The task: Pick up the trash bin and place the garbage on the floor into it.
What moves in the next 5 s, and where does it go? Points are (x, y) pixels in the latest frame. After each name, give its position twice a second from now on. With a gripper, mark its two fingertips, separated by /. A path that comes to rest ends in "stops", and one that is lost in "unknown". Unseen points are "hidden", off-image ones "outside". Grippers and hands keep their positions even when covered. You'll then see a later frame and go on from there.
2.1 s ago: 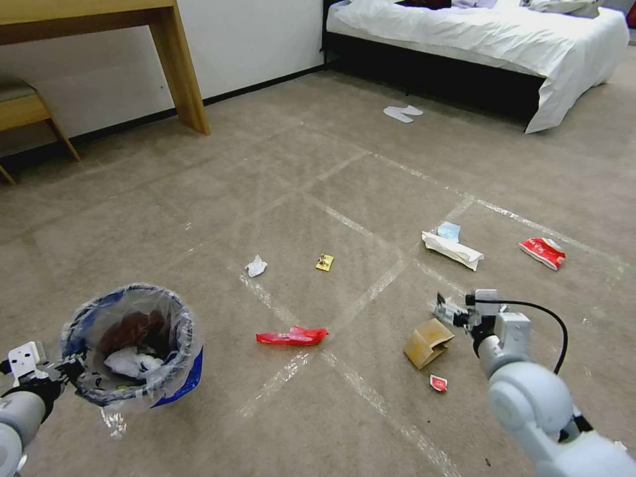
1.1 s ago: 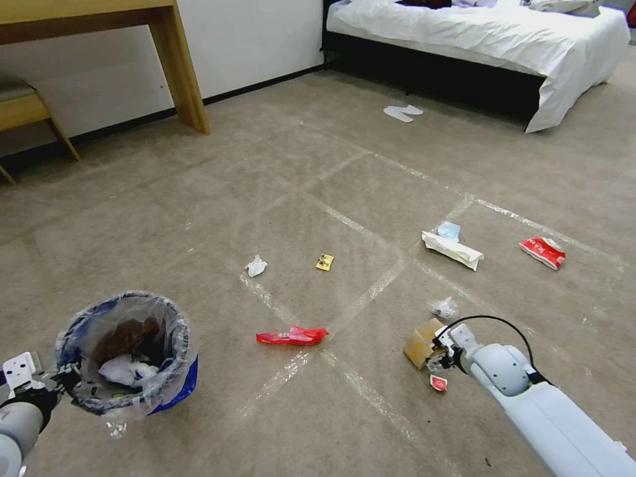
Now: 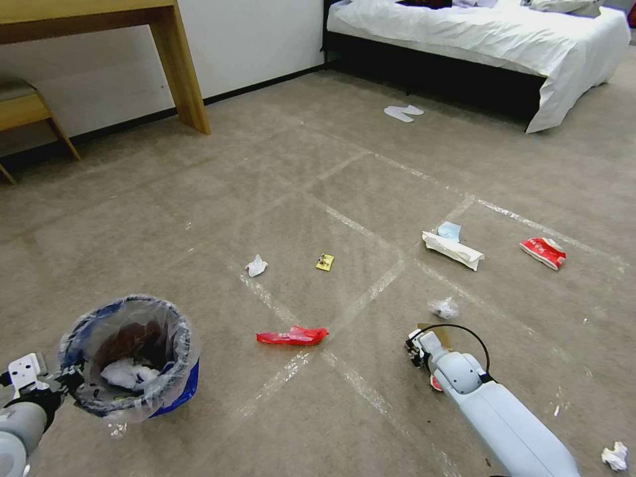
blue trash bin with plastic liner: (129, 358) (129, 359) (142, 353) (150, 348) (153, 346) (155, 343) (156, 341) stops
brown paper bag: (430, 343) (440, 318) (379, 255) (315, 228) (244, 253) (173, 278) (138, 295) (154, 300) (158, 307) (157, 313) (156, 315)
robot's left gripper: (82, 363)/(82, 363) (81, 364)/(82, 363) (89, 359)/(90, 359) (108, 349)/(109, 348) (114, 345)/(115, 345) (114, 343)/(115, 343) (112, 341)/(113, 341) (108, 341)/(109, 340) stops
robot's right gripper: (420, 344)/(411, 349) (422, 330)/(422, 330) (367, 259)/(367, 259) (262, 223)/(262, 223) (133, 249)/(133, 250) (87, 306)/(87, 307) (112, 317)/(111, 317) (133, 324)/(133, 324) (138, 336)/(138, 336) (136, 342)/(136, 342) (139, 340)/(137, 342)

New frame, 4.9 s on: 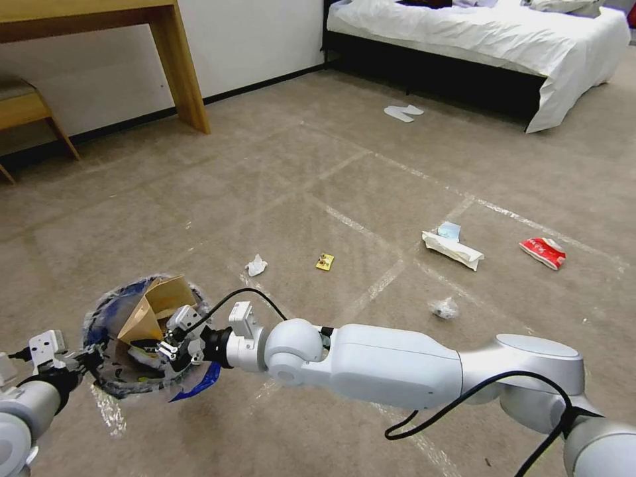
blue trash bin with plastic liner: (152, 339) (151, 339) (151, 340) (150, 341) (147, 342) (138, 343) (135, 344) (137, 346) stops
brown paper bag: (158, 314) (148, 317) (159, 353) (160, 350) (157, 349) (149, 351) (146, 352) (148, 354) stops
robot's left gripper: (106, 341)/(107, 341) (106, 342)/(106, 341) (105, 343)/(106, 343) (104, 344)/(105, 344) (99, 344)/(99, 344) (90, 346)/(91, 346) (86, 348)/(86, 348) (88, 351)/(89, 350) (87, 354)/(88, 353) stops
robot's right gripper: (137, 342)/(137, 342) (146, 329)/(129, 350) (155, 317)/(120, 361) (152, 312)/(116, 356) (152, 189)/(100, 220) (333, 76)/(295, 78) (522, 109)/(473, 113) (511, 266)/(470, 250) (493, 387)/(450, 373) (474, 397)/(434, 385) (457, 391)/(421, 381)

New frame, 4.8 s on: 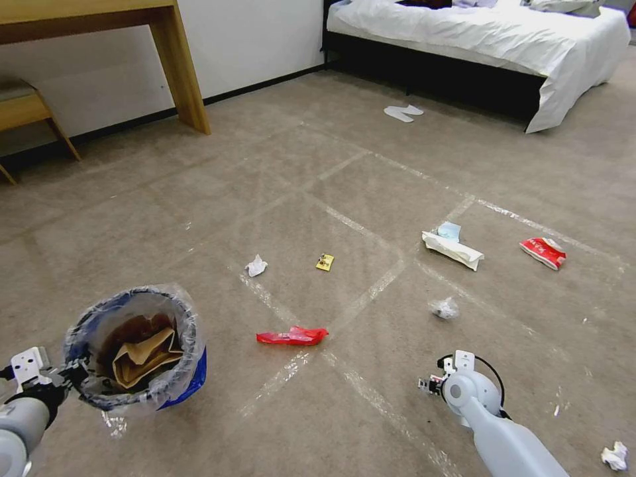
blue trash bin with plastic liner: (135, 349) (135, 350) (135, 350) (135, 351) (135, 351) (136, 351) (140, 348) (149, 344) (157, 341) (153, 338) (149, 337)
brown paper bag: (147, 357) (147, 358) (147, 359) (147, 360) (147, 360) (148, 360) (152, 357) (161, 352) (168, 350) (164, 349) (160, 348)
small red sauce packet: hidden hidden hidden hidden hidden hidden hidden (296, 173) (191, 203) (142, 267) (128, 308)
robot's left gripper: (87, 356)/(88, 355) (87, 357)/(88, 357) (87, 357)/(88, 357) (86, 359)/(87, 358) (87, 359)/(87, 358) (87, 358)/(88, 358) (91, 357)/(91, 357) (97, 350)/(97, 350) (110, 347)/(111, 346) (106, 343)/(107, 342) (102, 340)/(102, 340)
robot's right gripper: (460, 393)/(424, 383) (454, 385)/(420, 376) (453, 386)/(424, 378) (447, 385)/(427, 379) (445, 384)/(436, 382) (442, 375)/(441, 375) (402, 270)/(401, 270) (321, 153)/(321, 153) (132, 210)/(132, 210) (86, 297)/(86, 297) (138, 306)/(137, 306)

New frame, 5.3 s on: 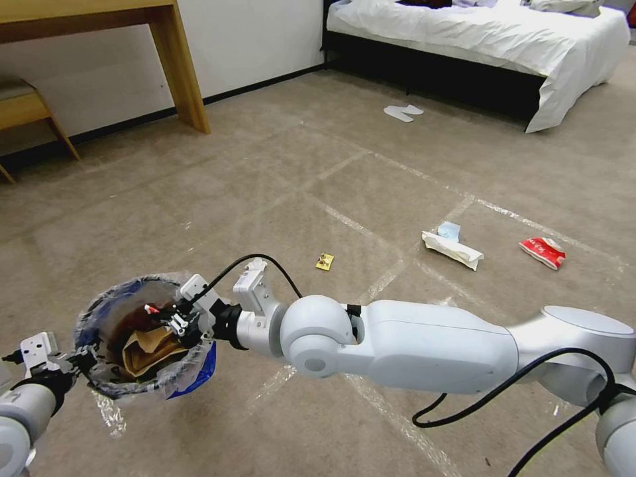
small red sauce packet: (151, 310) (145, 326) (144, 333) (147, 328) hidden (168, 347) (165, 347) (162, 347) stops
robot's left gripper: (97, 342)/(98, 341) (99, 340)/(99, 340) (100, 340)/(100, 340) (99, 340)/(99, 340) (97, 340)/(98, 340) (96, 341)/(97, 341) (91, 344)/(91, 343) (90, 343)/(91, 343) (86, 345)/(86, 345) stops
robot's right gripper: (156, 314)/(155, 314) (151, 331)/(151, 331) (147, 339)/(147, 339) (157, 324)/(151, 330) (170, 308)/(142, 339) (173, 301)/(133, 344) (166, 207)/(113, 235) (325, 83)/(281, 81) (527, 139)/(476, 134) (543, 238)/(485, 234) (430, 255)/(386, 257)

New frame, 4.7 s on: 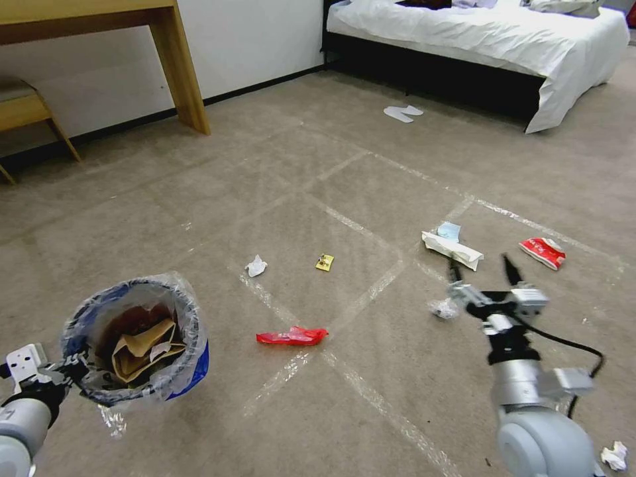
long red plastic wrapper: (292, 337) (292, 337) (292, 337) (292, 337) (292, 337) (292, 337) (292, 337) (291, 337) (288, 326) (292, 284) (293, 230)
robot's left gripper: (85, 349)/(86, 348) (87, 347)/(87, 347) (86, 352)/(86, 352) (84, 352)/(84, 352) (82, 354)/(82, 354) (82, 357)/(83, 356) (84, 358)/(85, 358) (85, 358)/(86, 358) (87, 360)/(88, 360) (86, 362)/(86, 362) (93, 354)/(94, 354)
robot's right gripper: (509, 257)/(456, 254) (393, 264)/(353, 267) (332, 258)/(304, 279) (306, 282)/(293, 313) (313, 301)/(308, 333) (311, 316)/(306, 346) (309, 328)/(305, 349) (305, 337)/(304, 341) (304, 335)/(304, 336) (302, 302)/(302, 302) (308, 250)/(308, 250)

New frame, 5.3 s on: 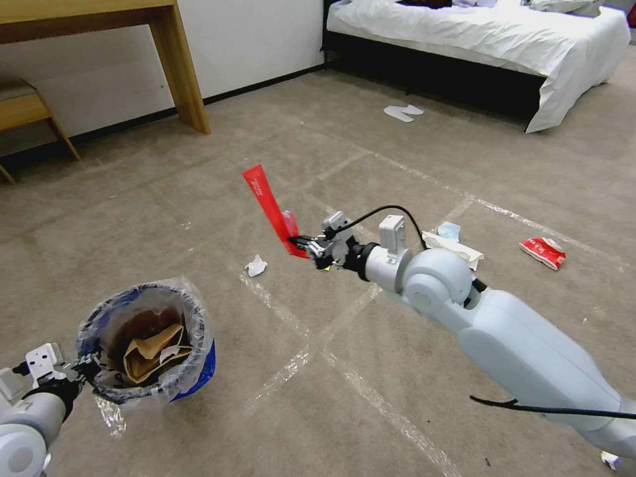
long red plastic wrapper: (278, 214) (219, 215) (161, 217) (130, 237) (133, 271) (130, 284) (127, 290) (125, 298) (123, 307) (125, 318) (130, 329)
robot's right gripper: (290, 238)/(290, 238) (200, 226)/(200, 226) (150, 238)/(150, 238) (156, 269)/(155, 269) (156, 300)/(155, 300) (156, 316)/(156, 316) (155, 319)/(154, 320) (151, 317)/(151, 317) (145, 320)/(145, 320) (151, 309)/(130, 331) (161, 301)/(125, 341)

